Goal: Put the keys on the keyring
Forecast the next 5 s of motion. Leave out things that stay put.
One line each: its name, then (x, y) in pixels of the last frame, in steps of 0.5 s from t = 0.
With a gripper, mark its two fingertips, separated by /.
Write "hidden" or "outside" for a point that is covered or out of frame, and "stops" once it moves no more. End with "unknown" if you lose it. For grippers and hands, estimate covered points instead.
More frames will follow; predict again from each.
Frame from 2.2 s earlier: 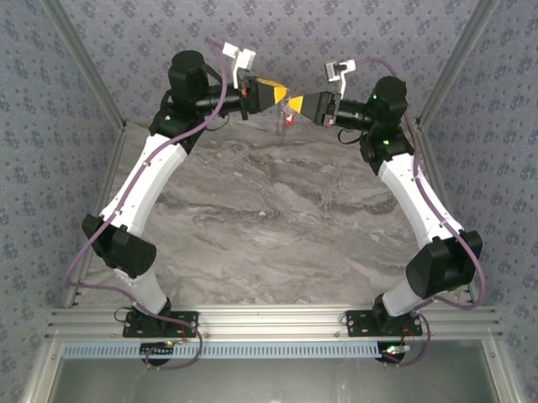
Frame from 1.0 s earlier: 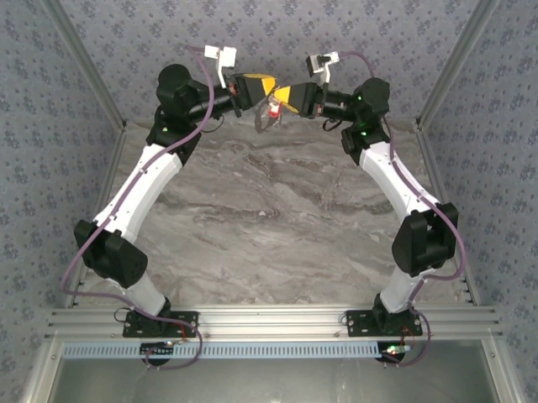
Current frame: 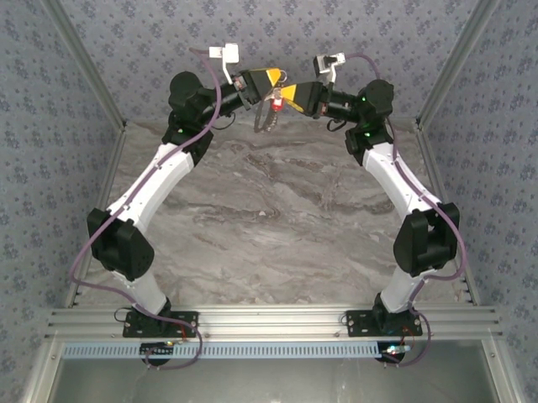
metal keyring holder plate: (266, 113) (280, 100) (279, 98) (277, 98) (272, 101) (276, 100) (285, 110) (286, 126) (284, 133) (283, 131) (284, 128)
key with red tag: (277, 100) (287, 86) (287, 84) (286, 83) (283, 84) (283, 85) (289, 96) (295, 116) stops
robot's left gripper: (278, 71)/(278, 71) (276, 61)/(276, 61) (275, 58)/(275, 58) (275, 59)/(275, 59) (275, 58)/(275, 58) (274, 57)/(274, 57) (271, 65)/(275, 67) (272, 82)/(277, 86) (284, 98)/(287, 103) (285, 97)/(288, 101) (289, 94)/(290, 96)
robot's right gripper: (281, 93)/(281, 93) (298, 104)/(298, 109) (307, 89)/(308, 92) (302, 61)/(302, 63) (287, 57)/(287, 59) (281, 59)/(281, 59) (290, 76)/(290, 76) (297, 100)/(297, 100) (293, 98)/(293, 97) stops

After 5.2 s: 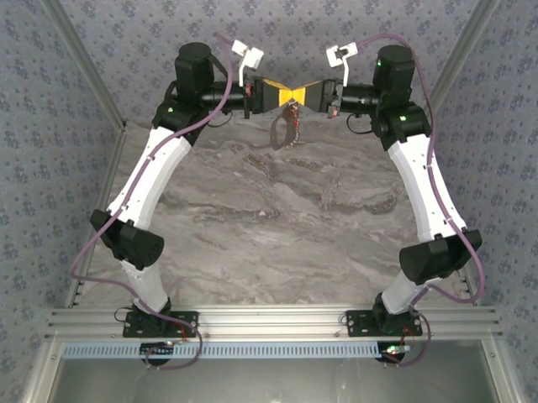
metal keyring holder plate: (285, 127) (291, 123) (284, 117) (285, 113) (276, 108) (266, 99) (270, 105) (274, 110) (278, 114) (284, 115) (289, 119)
key with red tag: (296, 117) (299, 113) (292, 102) (290, 98) (283, 99) (274, 100) (279, 99) (284, 98) (287, 96) (282, 96) (287, 102)
robot's left gripper: (291, 95)/(291, 95) (292, 92)/(292, 92) (285, 78)/(285, 78) (285, 75)/(285, 75) (281, 72)/(281, 72) (276, 73)/(276, 73) (276, 73)/(276, 73) (279, 77)/(279, 77) (280, 76)/(280, 76) (281, 77)/(281, 77) (278, 73)/(282, 77)
robot's right gripper: (293, 94)/(293, 94) (302, 89)/(304, 89) (301, 93)/(303, 93) (288, 96)/(290, 96) (282, 95)/(282, 95) (271, 96)/(271, 96) (310, 95)/(312, 97) (295, 75)/(296, 76) (287, 76)/(287, 76) (285, 77)/(286, 77) (290, 81)/(290, 80)

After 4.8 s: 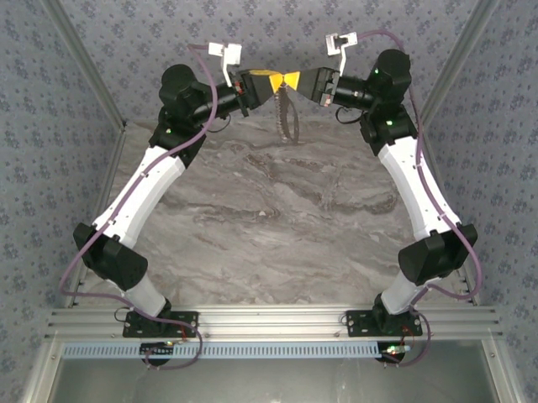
metal keyring holder plate: (287, 115) (292, 125) (291, 130) (286, 126) (286, 123) (300, 124) (296, 122) (285, 110) (283, 113) (300, 127) (306, 126)
key with red tag: (280, 96) (298, 111) (301, 117) hidden (298, 112) hidden hidden (293, 101) (293, 102) hidden hidden
robot's left gripper: (280, 76)/(281, 77) (273, 73)/(278, 80) (288, 91)/(291, 97) (289, 92)/(292, 98) (294, 93)/(294, 93) (296, 90)/(296, 90) (295, 82)/(295, 82) stops
robot's right gripper: (286, 78)/(286, 78) (299, 92)/(299, 92) (299, 96)/(299, 96) (296, 93)/(296, 92) (296, 89)/(296, 89) (318, 82)/(321, 82) (303, 94)/(305, 93) (295, 98)/(296, 97) (292, 99)/(293, 99) (294, 107)/(295, 106) (301, 105)/(301, 105)

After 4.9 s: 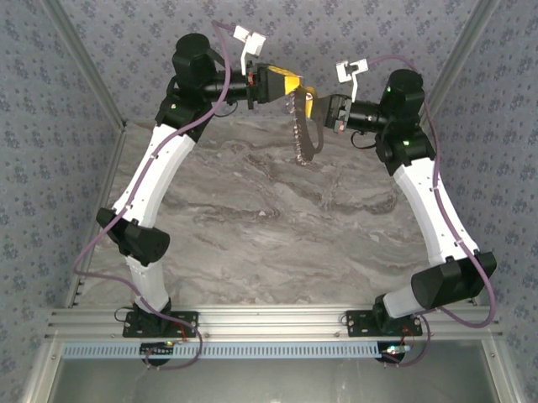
metal keyring holder plate: (307, 126) (303, 127) (286, 125) (291, 127) (294, 129) (294, 122) (290, 124) (291, 131) (296, 141) (275, 166) (266, 188)
key with red tag: hidden hidden (300, 101) (306, 97) (304, 98) (304, 100) (305, 95) (304, 97) (301, 124) (275, 146) (280, 169)
robot's left gripper: (297, 80)/(297, 80) (296, 79)/(296, 79) (296, 80)/(296, 80) (296, 86)/(296, 86) (296, 90)/(296, 90) (295, 90)/(295, 90) (295, 90)/(295, 90) (292, 88)/(292, 90) (249, 83)/(265, 92) (215, 101)/(238, 102) (197, 124)/(223, 123)
robot's right gripper: (300, 106)/(300, 106) (299, 103)/(299, 103) (298, 101)/(298, 101) (305, 96)/(306, 96) (302, 100)/(303, 100) (301, 106)/(301, 106) (306, 97)/(307, 97) (301, 95)/(302, 94) (300, 127)/(301, 127) (278, 146)/(279, 146) (278, 165)/(278, 165)

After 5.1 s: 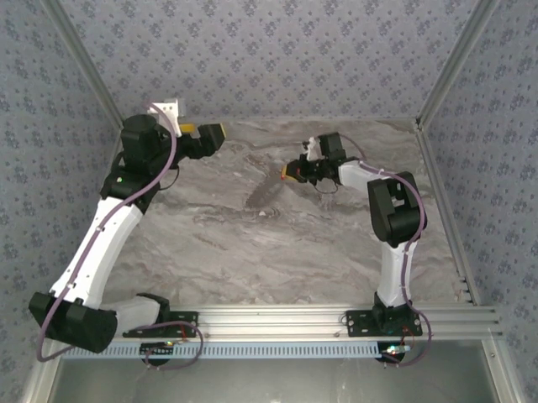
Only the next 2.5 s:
metal keyring holder plate: (265, 192) (272, 207) stops
key with red tag: (283, 174) (290, 194) stops
robot's left gripper: (194, 127)/(220, 126) (176, 147)/(205, 144) (141, 167)/(174, 161) (136, 200)/(165, 194) (155, 200)/(182, 197) (156, 195)/(183, 193)
robot's right gripper: (283, 173)/(283, 173) (302, 182)/(312, 190) (336, 166)/(358, 177) (364, 193)/(392, 201) (370, 194)/(399, 201) (363, 191)/(392, 195)

